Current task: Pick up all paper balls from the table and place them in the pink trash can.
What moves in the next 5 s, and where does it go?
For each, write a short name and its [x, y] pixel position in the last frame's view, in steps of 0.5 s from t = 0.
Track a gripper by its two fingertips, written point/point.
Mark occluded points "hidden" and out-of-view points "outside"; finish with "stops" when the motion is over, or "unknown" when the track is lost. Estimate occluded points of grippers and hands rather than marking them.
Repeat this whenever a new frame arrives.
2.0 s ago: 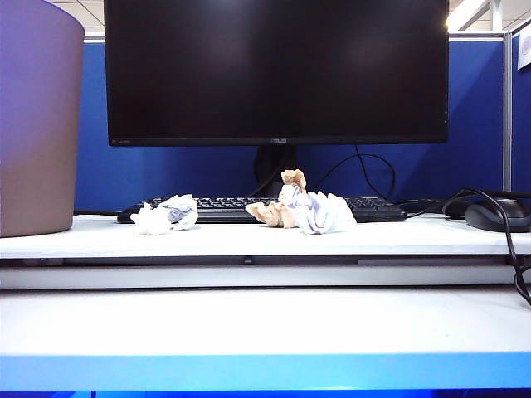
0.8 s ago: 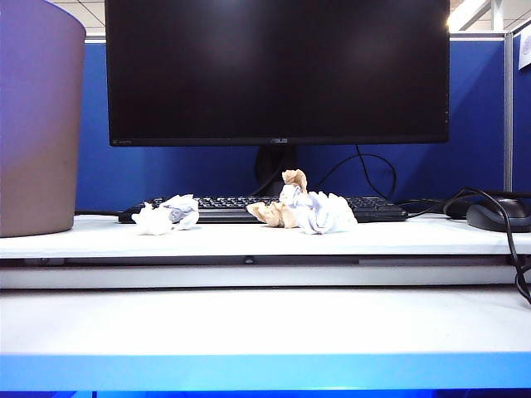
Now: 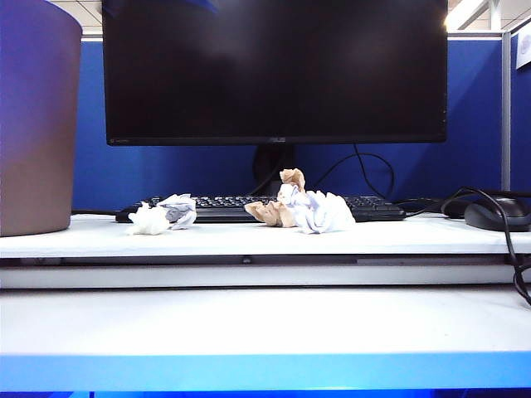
small white paper ball: [151, 220] [151, 220] [151, 220] [151, 220] [151, 218] [155, 198] [152, 37] hidden hidden hidden hidden
robot's left gripper: [213, 4]/[214, 1] [191, 142]/[193, 142] [158, 199]/[165, 201] [140, 203]/[175, 210] [146, 231]/[170, 237] [150, 224]/[152, 225] [148, 32]/[150, 32] outside outside outside [174, 61]/[218, 41]

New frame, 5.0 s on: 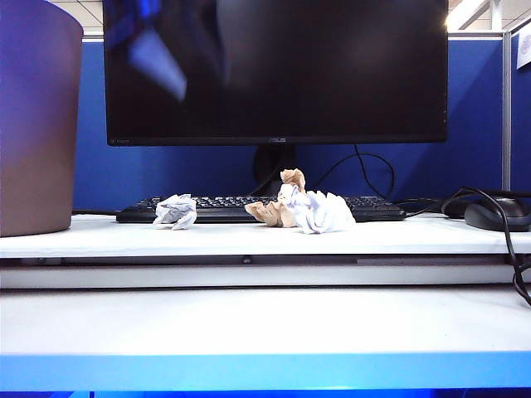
grayish-white paper ball: [177, 212] [177, 212] [177, 212] [179, 210] [185, 191] [187, 141] hidden hidden hidden hidden hidden
robot's left gripper: [176, 82]/[220, 66] [158, 181]/[203, 188] [159, 199]/[205, 208] [176, 210]/[191, 213] [184, 207]/[187, 207] [180, 98]/[183, 98] outside outside outside/[4, 8] outside/[21, 18] outside

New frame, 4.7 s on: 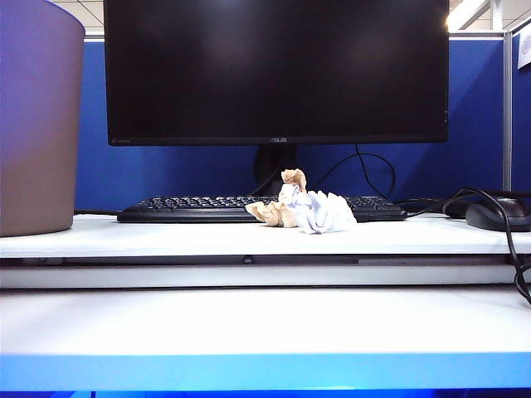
tan paper ball: [280, 203] [280, 203] [280, 203] [280, 203] [278, 204] [274, 204] [259, 165] [216, 21] hidden hidden hidden
robot's left gripper: outside/[31, 4] outside [264, 151]/[295, 132] [271, 184]/[302, 170] [273, 222]/[304, 212] [285, 222]/[287, 222] [268, 195]/[270, 194] [218, 6]/[220, 4] outside outside outside/[18, 10]

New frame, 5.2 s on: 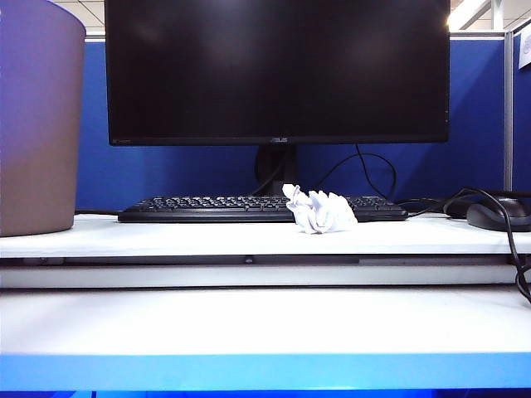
large white paper ball: [319, 211] [319, 211] [319, 211] [319, 211] [319, 211] [320, 211] [322, 211] [323, 211] [322, 213] [301, 187] [206, 17]
robot's left gripper: outside/[29, 15] outside [199, 7]/outside [228, 33]/outside [262, 110]/[296, 67] [310, 179]/[350, 164] [307, 219]/[348, 210] [314, 215]/[350, 208] [332, 230]/[338, 229] [313, 207]/[317, 207] [204, 19]/[209, 19]
robot's right gripper: outside outside outside outside outside outside outside outside outside [529, 11]/outside outside

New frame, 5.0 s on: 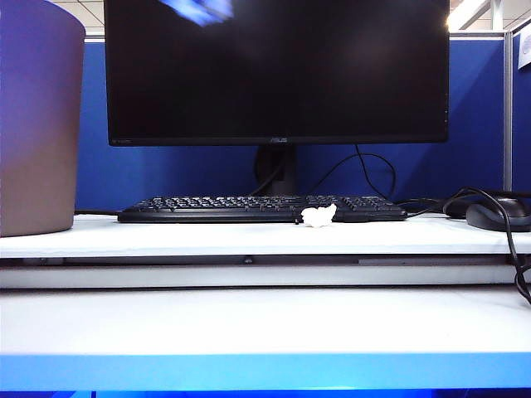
small white paper ball: [319, 216] [319, 216] [319, 216] [319, 216] [319, 216] [319, 216] [319, 216] [318, 216] [314, 214] [295, 175] hidden
robot's left gripper: [187, 9]/[191, 10] outside outside outside outside [139, 48]/[178, 21] [250, 120]/[289, 97] [289, 214]/[328, 208] [317, 226]/[324, 225] [282, 101]/[285, 100] outside

